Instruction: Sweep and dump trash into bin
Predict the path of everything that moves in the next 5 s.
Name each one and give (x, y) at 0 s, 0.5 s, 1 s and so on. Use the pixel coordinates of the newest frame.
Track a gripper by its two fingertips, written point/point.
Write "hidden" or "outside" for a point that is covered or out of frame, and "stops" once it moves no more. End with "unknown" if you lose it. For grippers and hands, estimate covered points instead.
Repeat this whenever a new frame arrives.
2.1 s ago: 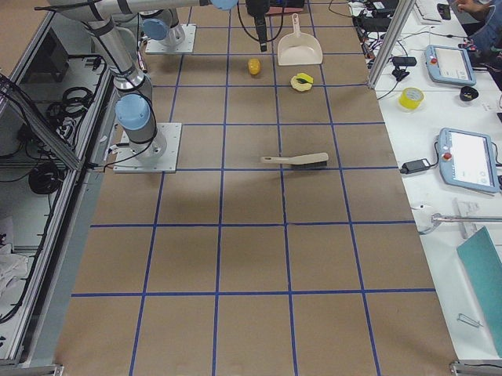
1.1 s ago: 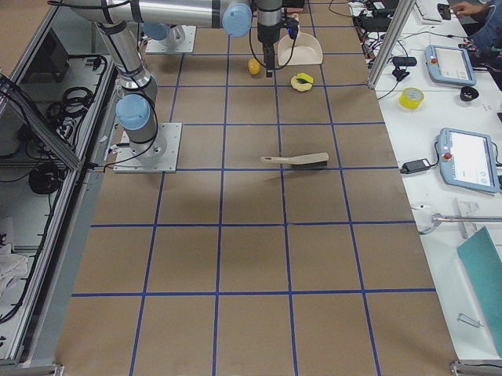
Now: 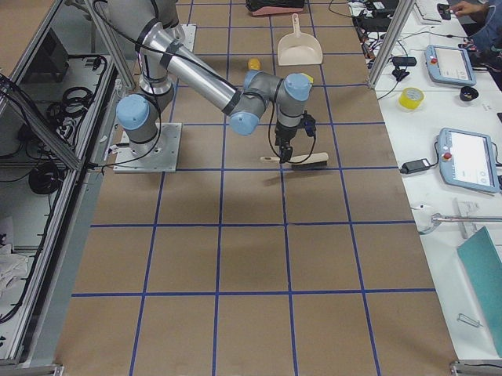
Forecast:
beige hand brush: (298, 161) (298, 161) (299, 159) (301, 154) (302, 150) (304, 126) (305, 101) (302, 88) (298, 75) (295, 62) (294, 52)
yellow sponge: (304, 78) (304, 78) (304, 78) (304, 78) (304, 78) (304, 78) (303, 77) (298, 70) (292, 62) (286, 54) (282, 46)
pale curved food scrap: hidden hidden (300, 85) (300, 85) (300, 85) (300, 85) (300, 84) (295, 76) (290, 68) (285, 61) (282, 56)
robot's left gripper: outside outside outside outside outside outside outside outside outside/(288, 3) (306, 3)/(293, 8) (308, 5)/(294, 9)
robot's right gripper: (277, 146)/(281, 163) (269, 154)/(272, 170) (269, 161)/(271, 167) (271, 161)/(273, 166) (274, 154)/(275, 159) (273, 124)/(274, 128) (281, 100)/(282, 103) (279, 88)/(279, 91) (272, 74)/(272, 78) (271, 56)/(271, 60) (272, 46)/(272, 50)

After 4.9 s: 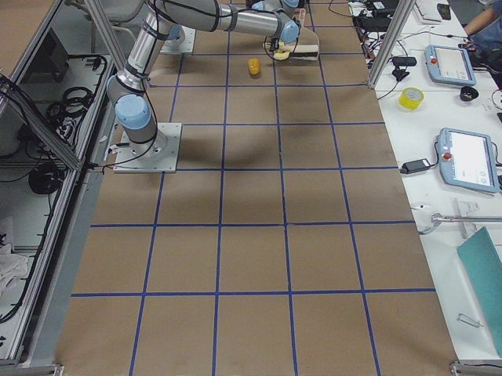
beige hand brush: (294, 52) (296, 52) (299, 64) (303, 77) (295, 78) (280, 71) (276, 65) (284, 62) (302, 67) (306, 67) (302, 64)
yellow sponge: (282, 46) (282, 46) hidden hidden hidden (282, 48) (297, 52) (311, 55) (311, 55) (311, 56) (312, 52)
pale curved food scrap: (282, 56) (282, 56) hidden hidden hidden (284, 55) (299, 61) (314, 66) (314, 64) (314, 62) (312, 58)
robot's left gripper: (308, 4)/(294, 9) (308, 5)/(295, 9) (309, 6)/(295, 10) (311, 15)/(297, 17) (309, 20)/(295, 20) (307, 22)/(294, 23) (302, 24)/(297, 24) stops
robot's right gripper: (271, 47)/(271, 51) (272, 49)/(272, 53) (279, 60)/(279, 63) (278, 74)/(277, 78) (269, 69)/(267, 73) (253, 60)/(252, 63) (249, 51)/(247, 54) (259, 54)/(258, 57) (279, 64)/(279, 67) (282, 66)/(282, 69) (278, 64)/(278, 67)

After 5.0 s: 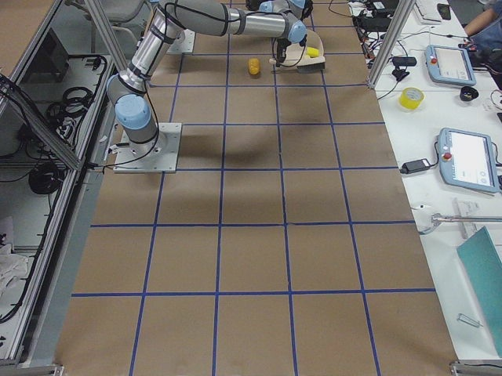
beige hand brush: (302, 63) (299, 57) (295, 51) (285, 55) (268, 71) (252, 83) (246, 79) (252, 65) (263, 52) (266, 52) (279, 61)
beige dustpan: (301, 44) (298, 43) (294, 43) (285, 42) (270, 42) (260, 42) stops
yellow sponge: (312, 52) (306, 47) (299, 42) (288, 39) (273, 40) (262, 40) stops
pale curved food scrap: (312, 58) (306, 53) (300, 47) (290, 45) (275, 47) (264, 48) (262, 48) (263, 48) (263, 45) (263, 44) hidden
orange-yellow oval lump: (254, 67) (254, 67) (254, 67) (254, 67) (254, 67) (254, 67) (254, 64) (255, 56) (256, 44) stops
robot's left gripper: (301, 25)/(296, 25) (301, 25)/(295, 25) (300, 24)/(295, 24) (287, 23)/(282, 23) (270, 25)/(265, 25) (261, 25)/(256, 25) stops
robot's right gripper: (278, 63)/(278, 67) (271, 51)/(272, 54) (270, 44)/(270, 48) (263, 48)/(263, 51) (244, 65)/(244, 69) (226, 78)/(225, 81) (218, 72)/(217, 75) (230, 60)/(229, 63) (240, 45)/(239, 49) (241, 47)/(241, 51) (245, 53)/(244, 56)

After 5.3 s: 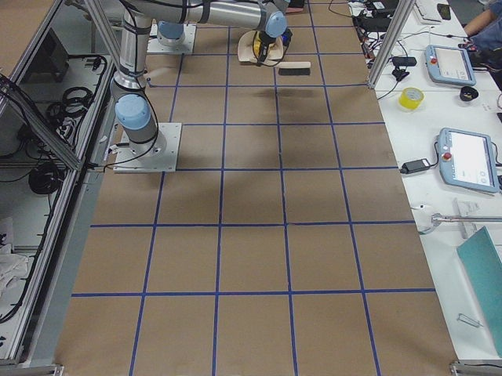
beige hand brush: (286, 67) (296, 97) (305, 128) (315, 159) stops
robot's left gripper: (262, 27)/(257, 27) (264, 16)/(259, 16) outside outside outside outside outside outside outside outside outside
robot's right gripper: (259, 63)/(259, 67) (280, 101)/(280, 105) (285, 141)/(285, 146) (286, 159)/(286, 164) (286, 161)/(286, 166) (285, 160)/(285, 165) (285, 160)/(285, 165) (287, 153)/(288, 169) (288, 149)/(290, 167) stops

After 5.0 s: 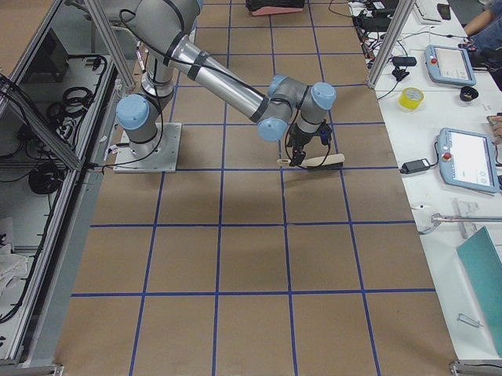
beige dustpan: hidden hidden hidden (311, 9) (305, 20) (300, 33) (295, 44) stops
robot's left gripper: outside outside outside outside (302, 18)/(296, 19) (299, 26)/(293, 26) (298, 26)/(292, 26) (297, 27)/(291, 27) (302, 23)/(286, 23) (305, 16)/(288, 19) (304, 3)/(288, 10)

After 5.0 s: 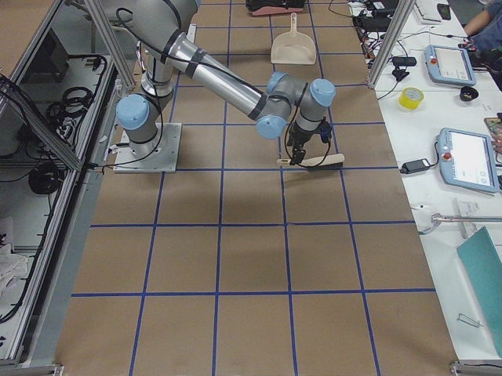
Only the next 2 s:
robot's left gripper: (304, 3)/(288, 10) outside/(287, 1) outside outside outside
robot's right gripper: (289, 147)/(291, 164) (289, 146)/(291, 164) (290, 145)/(293, 163) (292, 119)/(295, 135) (281, 72)/(282, 88)

